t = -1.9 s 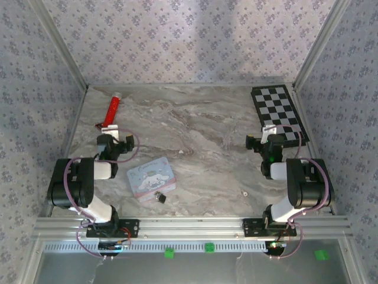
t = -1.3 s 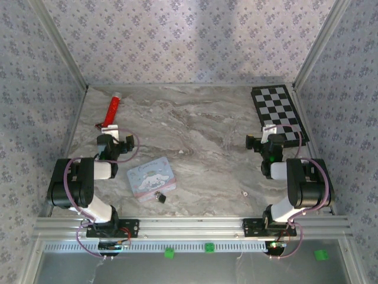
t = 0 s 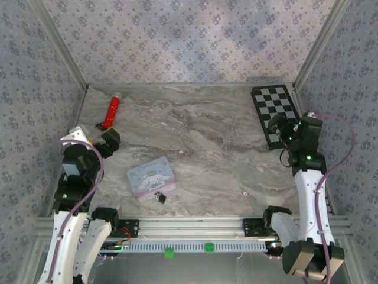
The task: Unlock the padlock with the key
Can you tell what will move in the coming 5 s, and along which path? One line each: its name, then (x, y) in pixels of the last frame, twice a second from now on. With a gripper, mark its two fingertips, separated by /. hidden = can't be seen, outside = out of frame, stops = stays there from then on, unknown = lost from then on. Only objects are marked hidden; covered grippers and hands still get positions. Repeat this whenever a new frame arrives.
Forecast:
small silver key: (245, 193) (245, 193) hidden hidden hidden hidden hidden hidden hidden hidden (200, 153)
robot's left gripper: (93, 140)/(112, 129) (123, 144)/(142, 138) (126, 148)/(146, 144) (124, 148)/(144, 144) (122, 148)/(143, 144) (122, 149)/(142, 145) (121, 149)/(142, 145) (121, 149)/(142, 145) (120, 149)/(141, 145) (147, 141)/(166, 139) (189, 138)/(201, 140)
robot's right gripper: (275, 120)/(292, 134) (250, 144)/(269, 156) (240, 176)/(257, 184) (241, 191)/(252, 196) (243, 193)/(249, 196) (241, 191)/(248, 194) (241, 189)/(245, 191) (240, 189)/(243, 191) (240, 186)/(240, 186) (220, 152)/(220, 152) (202, 151)/(202, 151)

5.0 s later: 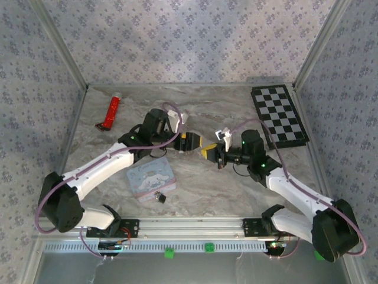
small silver key: (200, 153) (199, 152) (198, 151) (197, 151) (196, 151) (195, 151) (193, 153) (193, 154) (193, 154) (193, 153) (193, 148)
robot's left gripper: (189, 138)/(201, 140) (193, 140)/(198, 142) (196, 144)/(199, 145) (196, 146)/(198, 147) (196, 147)/(198, 148) (196, 148)/(198, 149) (194, 146)/(196, 147) (194, 146)/(196, 146) (194, 147)/(196, 147) (195, 148)/(195, 149) (192, 142)/(192, 142)

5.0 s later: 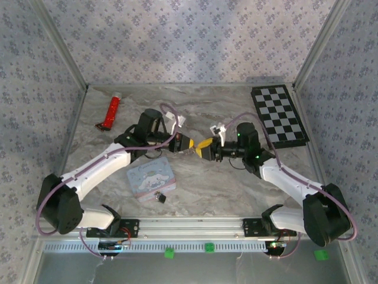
small silver key: (193, 148) (191, 139) (188, 130) (189, 127) (189, 125) (188, 125) (187, 125) (186, 124) (186, 123) (186, 124) (193, 137)
robot's left gripper: (192, 143)/(193, 143) (174, 127)/(174, 127) (184, 128)/(184, 128) (187, 124)/(187, 123) (187, 123)/(187, 122) (185, 121)/(185, 121) (184, 122)/(184, 122) (183, 120)/(183, 120) (183, 120)/(183, 119) (176, 122)/(179, 118) (149, 133)/(162, 124)
robot's right gripper: (197, 149)/(199, 146) (204, 129)/(208, 130) (198, 123)/(201, 128) (189, 122)/(191, 128) (191, 120)/(192, 124) (189, 123)/(190, 126) (189, 123)/(189, 125) (187, 123)/(187, 125) (187, 123)/(187, 124) (189, 127)/(189, 127) (199, 140)/(199, 140)

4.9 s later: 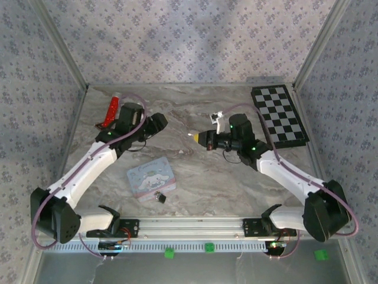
small silver key: (191, 135) (198, 145) (200, 148) (200, 148) (201, 149) (204, 149) (207, 149) (208, 149) (211, 149) stops
small black padlock: (161, 198) (161, 198) (161, 198) (166, 193) (177, 175) (187, 157) (187, 157) hidden hidden hidden hidden
blue and pink cartoon tin box: (152, 179) (152, 179) (152, 179) (159, 173) (175, 155) (186, 138) stops
robot's left gripper: (152, 129)/(164, 121) (133, 169)/(151, 164) (125, 197)/(145, 190) (140, 189)/(156, 181) (155, 166)/(171, 160) (166, 143)/(182, 139) (167, 146)/(183, 146) (177, 158)/(190, 158) (181, 156)/(191, 156) (183, 154)/(190, 154) (187, 152)/(190, 151)
robot's right gripper: (196, 137)/(196, 137) (203, 147)/(204, 147) (202, 147)/(202, 147) (202, 148)/(202, 148) (203, 149)/(203, 149) (205, 150)/(205, 150) (209, 149)/(209, 149) (211, 148)/(211, 148) (213, 149)/(214, 149) (214, 149)/(214, 149) (216, 149)/(217, 149)

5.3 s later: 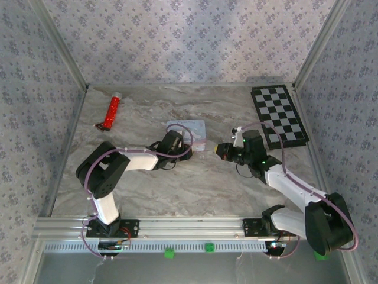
small silver key: (212, 149) (211, 152) (207, 157) (206, 158) (207, 154) (205, 150) (203, 149) stops
small black padlock: hidden (191, 156) (193, 154) (195, 149) (196, 145) stops
blue and pink cartoon tin box: (186, 135) (187, 135) (188, 134) (189, 132) (190, 130) stops
robot's left gripper: (187, 152)/(190, 151) (189, 151)/(192, 151) (192, 150)/(194, 149) (193, 147)/(195, 146) (195, 142)/(196, 141) stops
robot's right gripper: (215, 149)/(216, 149) (215, 153)/(215, 153) (209, 159)/(209, 159) (208, 158)/(208, 158) (209, 154)/(209, 154) (207, 150)/(207, 151) stops

